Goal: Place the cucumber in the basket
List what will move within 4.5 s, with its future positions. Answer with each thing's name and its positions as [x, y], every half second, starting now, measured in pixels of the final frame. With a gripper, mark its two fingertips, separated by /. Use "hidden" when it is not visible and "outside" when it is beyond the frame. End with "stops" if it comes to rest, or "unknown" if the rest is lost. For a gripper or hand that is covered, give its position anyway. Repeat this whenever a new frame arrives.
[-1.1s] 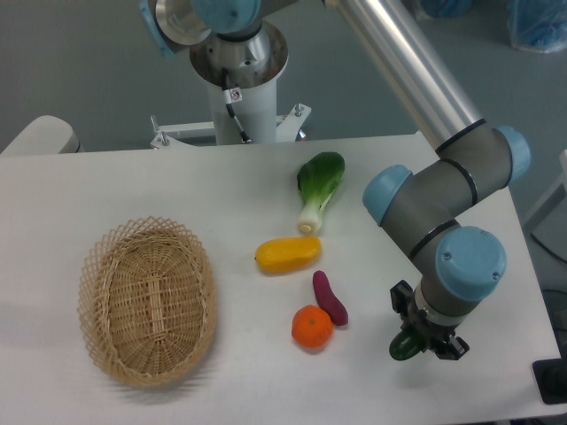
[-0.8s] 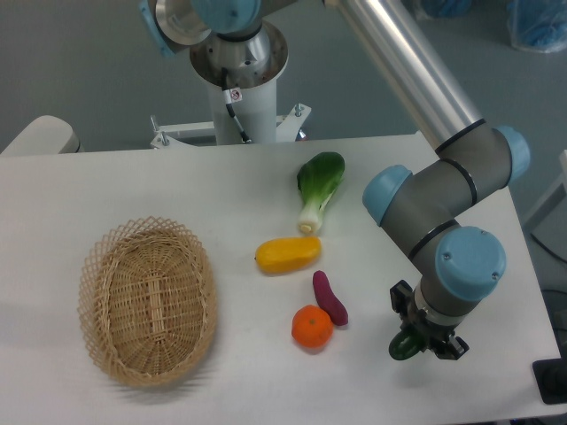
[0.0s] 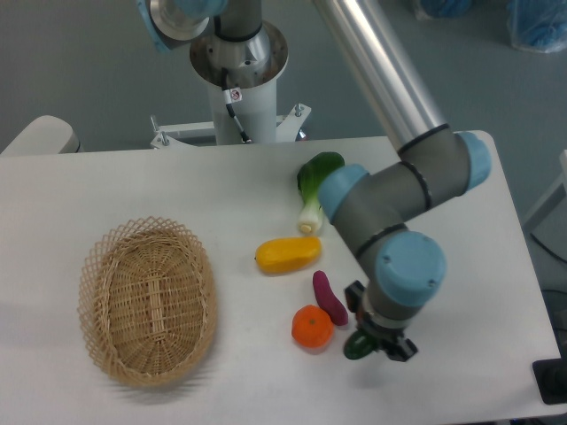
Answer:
dark green cucumber: [380, 328] [322, 305] [240, 273] [178, 265] [146, 274] [143, 282] [144, 290] stops
gripper: [380, 342]/[375, 337] [315, 321]/[311, 316] [229, 287]/[226, 282] [157, 276]/[154, 271] [136, 291]/[132, 286] [133, 300]/[128, 294] [141, 315]/[114, 277] [205, 334]/[170, 297] [297, 352]/[260, 314] [380, 360]/[345, 318]

